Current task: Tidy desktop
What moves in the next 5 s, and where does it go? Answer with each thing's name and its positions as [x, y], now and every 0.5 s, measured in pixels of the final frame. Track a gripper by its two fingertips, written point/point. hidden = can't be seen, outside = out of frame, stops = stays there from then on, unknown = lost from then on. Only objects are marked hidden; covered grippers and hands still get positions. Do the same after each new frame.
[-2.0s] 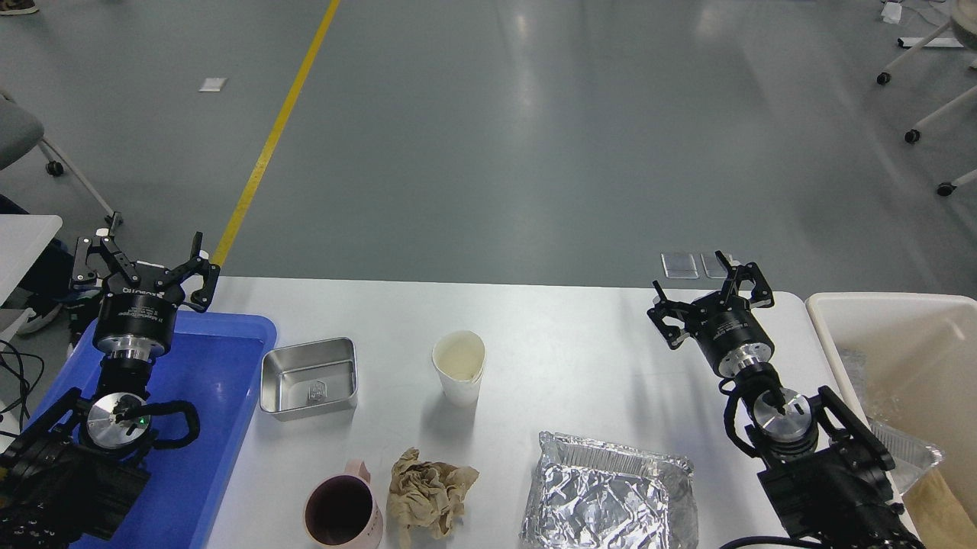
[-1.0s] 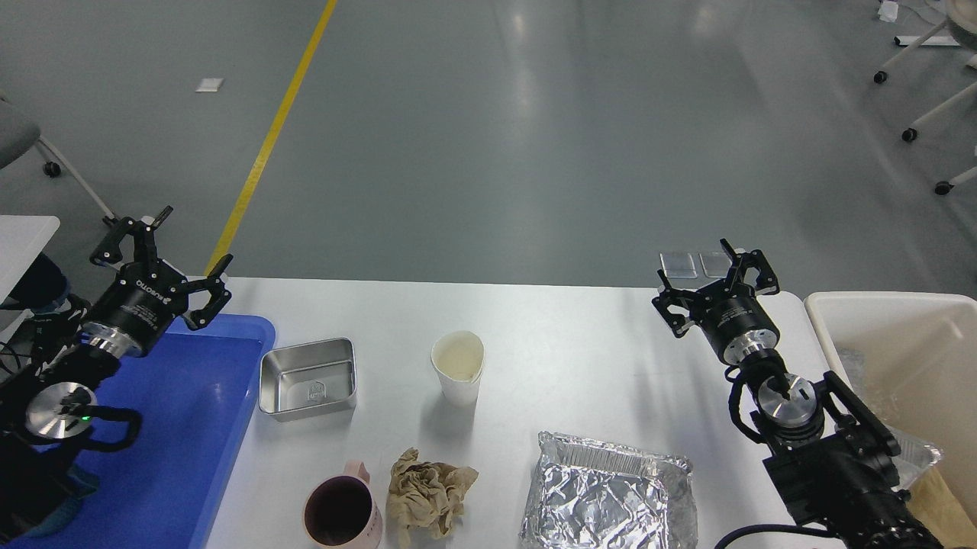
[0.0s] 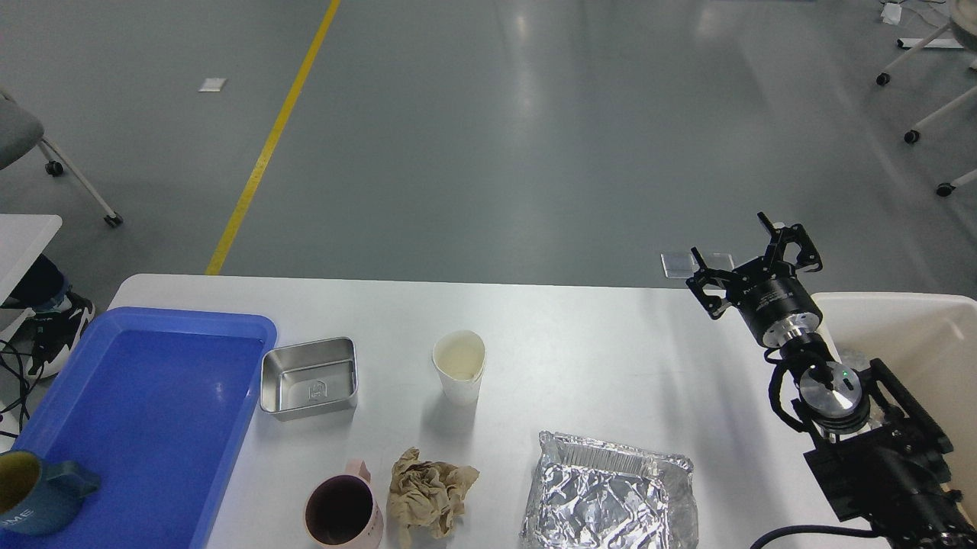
robot's left gripper: outside outside outside [37, 298]/outside [231, 326]/[165, 344] [238, 339]/[166, 342] [336, 368]/[272, 363] [353, 421]/[291, 406] [402, 451]/[343, 426] [342, 411]/[280, 392] [342, 283]/[282, 303]
robot's right gripper: [755, 211]/[695, 243] [761, 201]/[700, 235] [768, 195]/[707, 229] [776, 190]/[714, 225] [791, 188]/[729, 224] [805, 182]/[742, 219] [816, 183]/[753, 220] [825, 175]/[761, 213] [844, 173]/[779, 211] [845, 176]/[780, 215] [843, 184]/[779, 222]

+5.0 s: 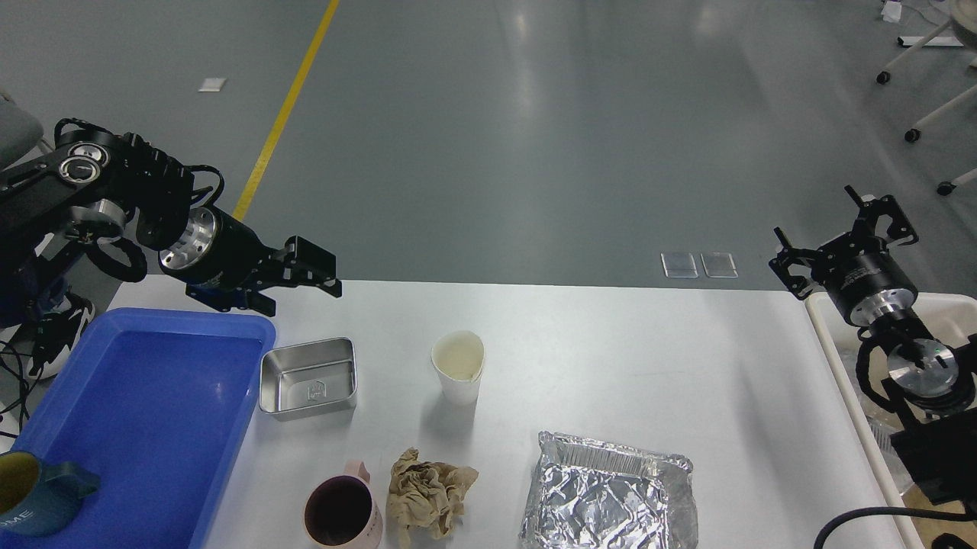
robot's left gripper: [340, 285]/[280, 304] [350, 120]/[338, 187] [215, 36]/[268, 104] [45, 37]/[144, 66] [63, 9]/[152, 63] [190, 106]/[187, 172] [179, 340]/[123, 383] [159, 457]/[83, 477] [298, 450]/[234, 444] [306, 480]/[243, 462] [336, 491]/[276, 469]
robot's right gripper: [843, 184]/[779, 222] [843, 205]/[783, 245] [831, 232]/[776, 272] [840, 250]/[787, 292] [834, 243]/[780, 284] [852, 242]/[795, 282] [875, 227]/[815, 268] [896, 224]/[834, 265] [945, 218]/[879, 262] stops

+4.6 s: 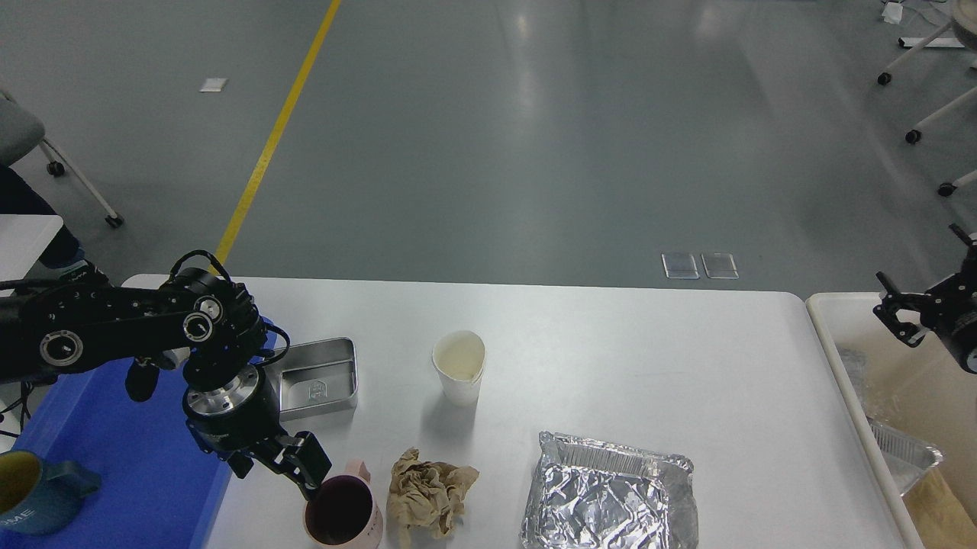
pink mug: [344, 512] [344, 512] [344, 512] [344, 512] [344, 512] [342, 512] [325, 505] [349, 436] [364, 357] [316, 282] [268, 207]
robot's left gripper: [311, 489]/[249, 469] [344, 492]/[285, 469] [334, 501]/[275, 476] [337, 509]/[279, 485] [341, 504]/[284, 479] [311, 495]/[303, 490] [298, 486]/[298, 486] [325, 447]/[325, 447] [332, 346]/[332, 346] [307, 209]/[307, 209] [248, 222]/[248, 222]
robot's right gripper: [949, 222]/[883, 266] [948, 226]/[882, 269] [945, 229]/[880, 272] [943, 232]/[878, 275] [941, 233]/[877, 276] [942, 235]/[877, 279] [942, 236]/[877, 279] [942, 239]/[878, 282] [944, 240]/[880, 284] [935, 245]/[872, 288] [931, 249]/[869, 293]

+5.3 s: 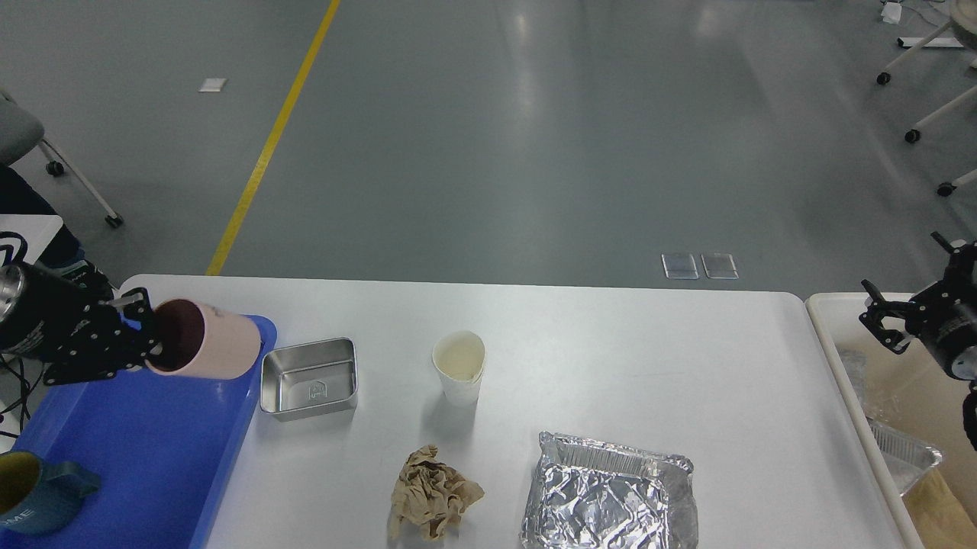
pink mug: [203, 340] [76, 419] [120, 464] [129, 491] [149, 492] [158, 496] [148, 490] [141, 493] [135, 500] stops
robot's left gripper: [169, 365]/[169, 365] [8, 441]/[8, 441] [92, 476]/[92, 476] [74, 505]/[74, 505] [114, 501]/[114, 501] [126, 504]/[126, 504] [107, 495]/[107, 495] [119, 495]/[82, 499] [149, 446]/[68, 456] [161, 324]/[84, 341] [187, 204]/[129, 244]
robot's right gripper: [930, 230]/[867, 273] [929, 206]/[865, 250] [929, 209]/[865, 254] [927, 209]/[863, 254] [924, 210]/[860, 255] [923, 211]/[859, 255] [922, 208]/[858, 253] [921, 209]/[858, 254] [918, 209]/[855, 253] [919, 206]/[855, 250] [924, 201]/[859, 247]

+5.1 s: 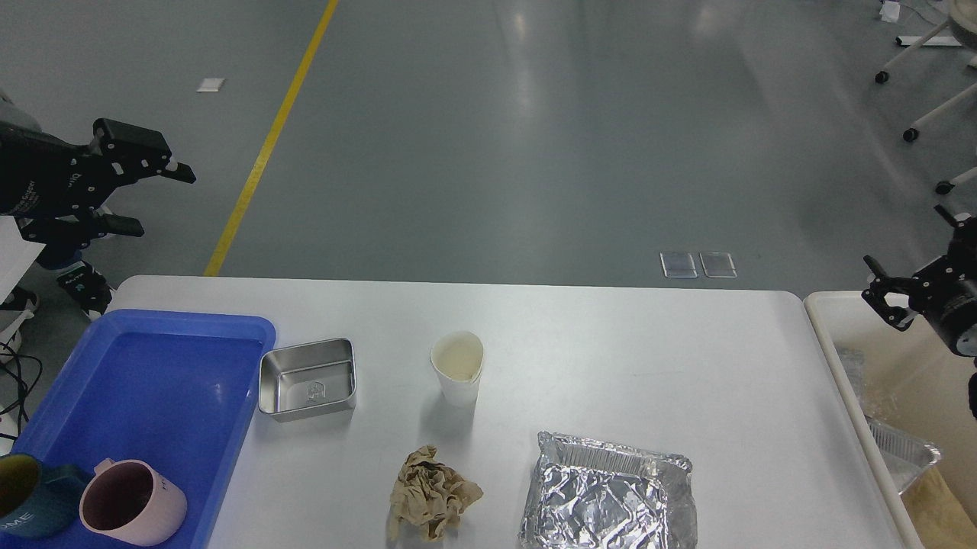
robot's left gripper: [193, 182]/[144, 230] [161, 164]/[121, 216] [104, 242]/[51, 288] outside outside outside outside outside [42, 123]/[55, 190] [32, 241]/outside outside
robot's right gripper: [931, 203]/[867, 249] [938, 209]/[874, 255] [936, 214]/[872, 259] [931, 212]/[868, 258] [935, 208]/[870, 254] [931, 215]/[867, 261] [928, 228]/[867, 274] [926, 243]/[866, 288] [930, 249]/[870, 294] stops

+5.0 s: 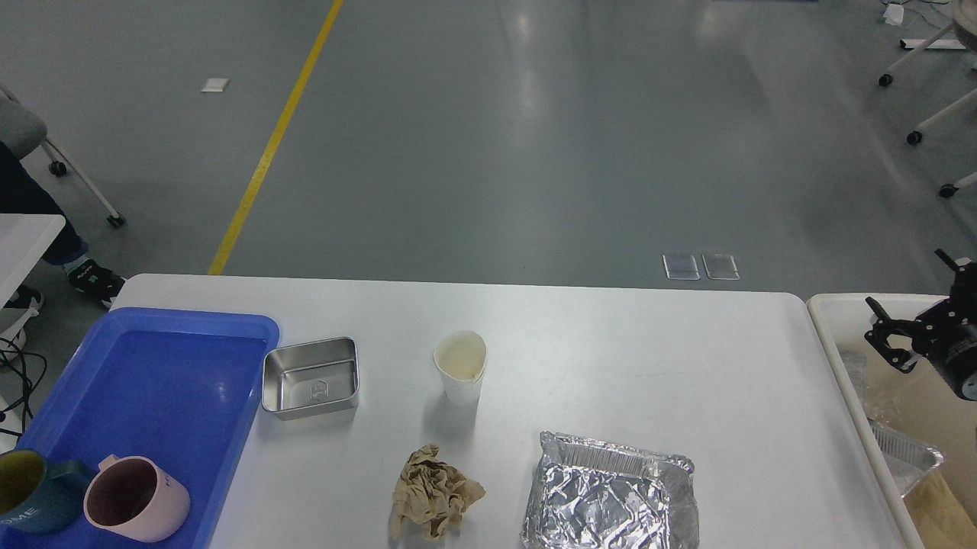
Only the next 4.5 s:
small stainless steel tray: [308, 377] [308, 377] [308, 377] [308, 377] [309, 377] [310, 377] [312, 376] [318, 375] [330, 373] [333, 369]
robot's left gripper: outside [145, 270]/[95, 306] [265, 346]/[211, 369] [285, 356]/[232, 380] [310, 356]/[260, 378] [308, 360]/[257, 382] [300, 363]/[254, 383] [293, 374]/[275, 381] [293, 382]/[289, 383] [288, 379]/[288, 379]
robot's right gripper: [934, 248]/[871, 291] [935, 249]/[872, 292] [935, 251]/[873, 294] [934, 264]/[872, 307] [933, 270]/[871, 313] [933, 274]/[872, 317] [933, 279]/[872, 321] [933, 281]/[872, 324] stops

